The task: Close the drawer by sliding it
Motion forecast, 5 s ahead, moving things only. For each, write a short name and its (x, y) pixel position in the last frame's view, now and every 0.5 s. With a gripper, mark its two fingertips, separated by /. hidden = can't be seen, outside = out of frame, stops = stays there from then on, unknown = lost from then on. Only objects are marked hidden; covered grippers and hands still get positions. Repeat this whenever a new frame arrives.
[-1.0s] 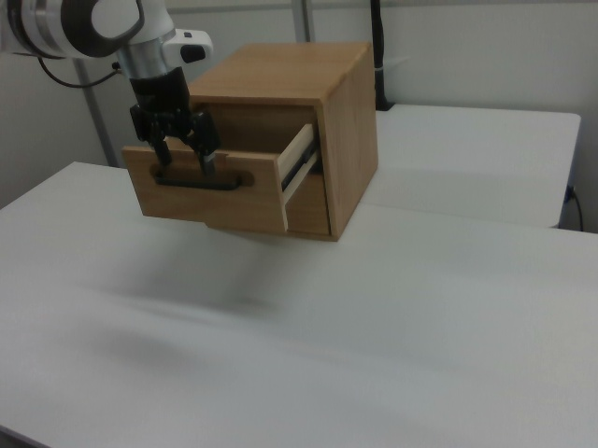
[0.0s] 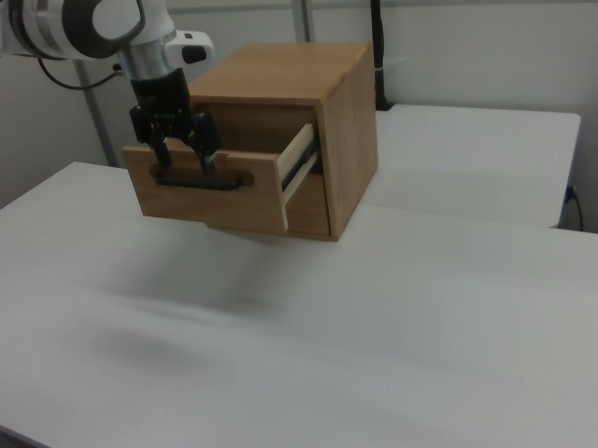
wooden drawer with black handle: (224, 172) (224, 172) (224, 172) (228, 167) (237, 156) (247, 146) (253, 138) stops
gripper: (209, 174)/(168, 166) (207, 185)/(163, 184) (192, 205)/(182, 204) (203, 200)/(200, 200) (216, 185)/(214, 184) (239, 158)/(238, 157) (256, 146)/(255, 145) (258, 148)/(256, 146) (219, 168)/(218, 167) (172, 172)/(170, 171) (193, 170)/(175, 163)

